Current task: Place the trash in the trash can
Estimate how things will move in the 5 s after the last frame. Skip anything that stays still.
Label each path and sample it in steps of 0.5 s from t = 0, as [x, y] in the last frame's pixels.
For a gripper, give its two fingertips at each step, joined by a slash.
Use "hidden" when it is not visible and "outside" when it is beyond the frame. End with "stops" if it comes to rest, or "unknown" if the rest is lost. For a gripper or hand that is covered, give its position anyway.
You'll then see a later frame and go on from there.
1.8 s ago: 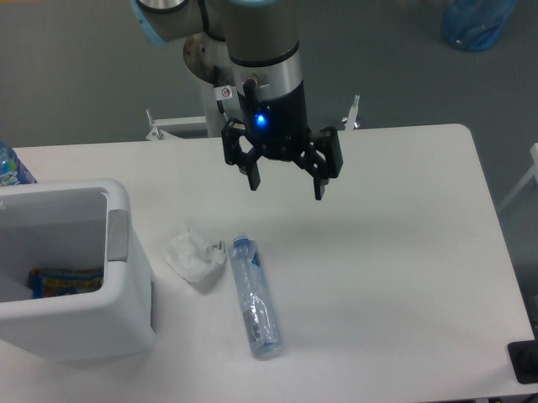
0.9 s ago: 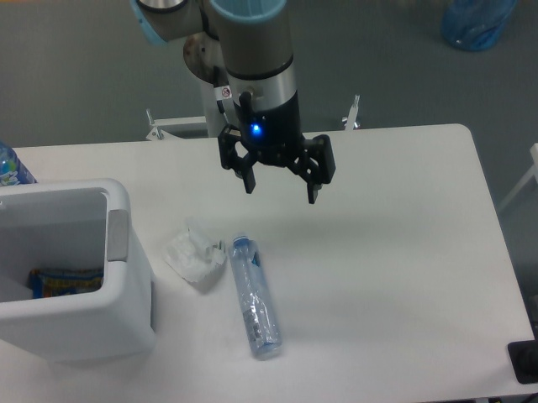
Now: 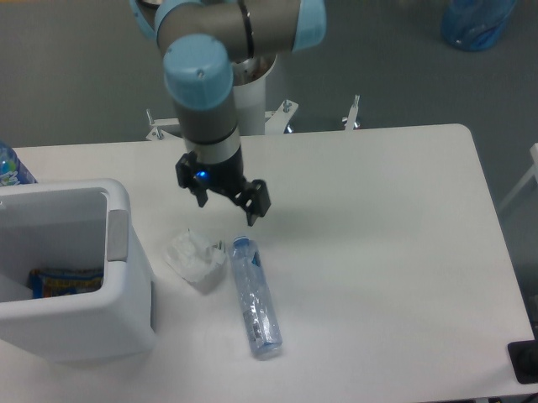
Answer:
crumpled white wrapper: [195, 257] [195, 257] [195, 257] [195, 257] [195, 257] [195, 257] [195, 257] [196, 257] [196, 255] [195, 248] [211, 235]
gripper: [250, 221]/[205, 204] [223, 247]/[183, 224] [213, 244]/[176, 220] [210, 237]/[173, 216] [211, 235]/[170, 221] [212, 236]/[171, 224] [217, 236]/[175, 224] [215, 237]/[183, 228] [209, 235]/[199, 232] [206, 232]/[205, 232] [216, 215]/[215, 215]

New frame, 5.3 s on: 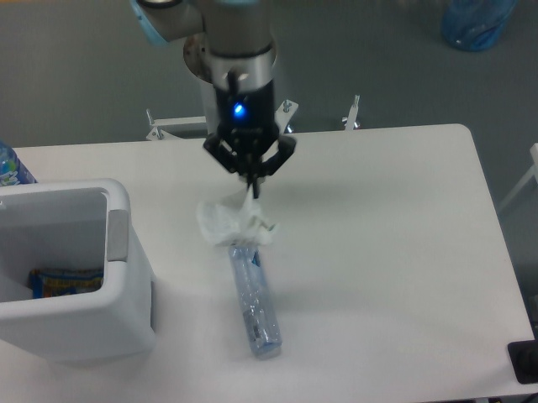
crumpled white wrapper: [235, 222] [224, 213] [143, 223] [76, 229] [54, 249] [71, 270] hidden hidden hidden hidden hidden
gripper: [256, 191]/[254, 191] [260, 185]/[255, 185] [180, 198]/[176, 197] [114, 209]/[111, 208] [61, 215]/[58, 213] [90, 223]/[27, 190] [233, 228]/[165, 212] [338, 253]/[275, 250] [357, 310]/[301, 315] [318, 338]/[266, 341] [293, 342]/[244, 344]

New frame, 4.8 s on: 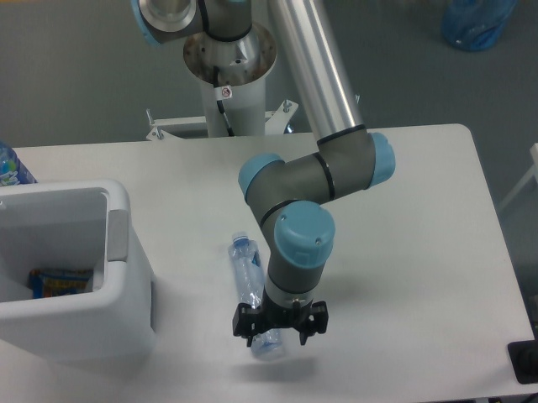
clear plastic bottle: [256, 297] [256, 297] [256, 297] [256, 297] [256, 297] [257, 298] [267, 304] [286, 313] [286, 293] [209, 261] [122, 244]
gripper: [299, 342]/[249, 343] [291, 343]/[243, 345] [288, 342]/[241, 345] [283, 343]/[245, 346] [278, 344]/[249, 346] [282, 345]/[252, 347] [298, 349]/[266, 352] [327, 366]/[287, 370] [351, 332]/[301, 330] [258, 289]/[203, 283] [153, 278]/[95, 267]

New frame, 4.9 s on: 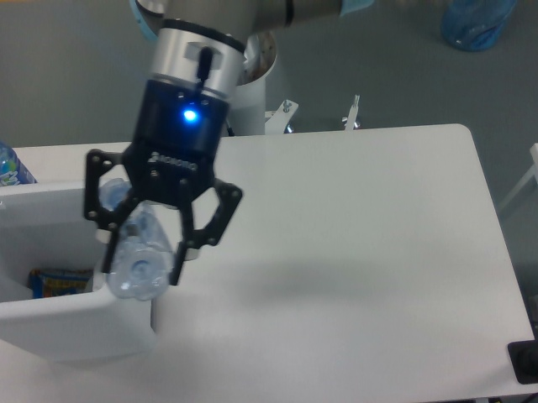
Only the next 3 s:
clear plastic bottle: [134, 242] [78, 254] [44, 265] [60, 261] [86, 249] stops
gripper: [172, 276]/[115, 265] [99, 293]/[40, 278] [54, 313]/outside [56, 313]/outside [120, 307]/[29, 284] [310, 263]/[223, 266] [373, 211]/[300, 208]

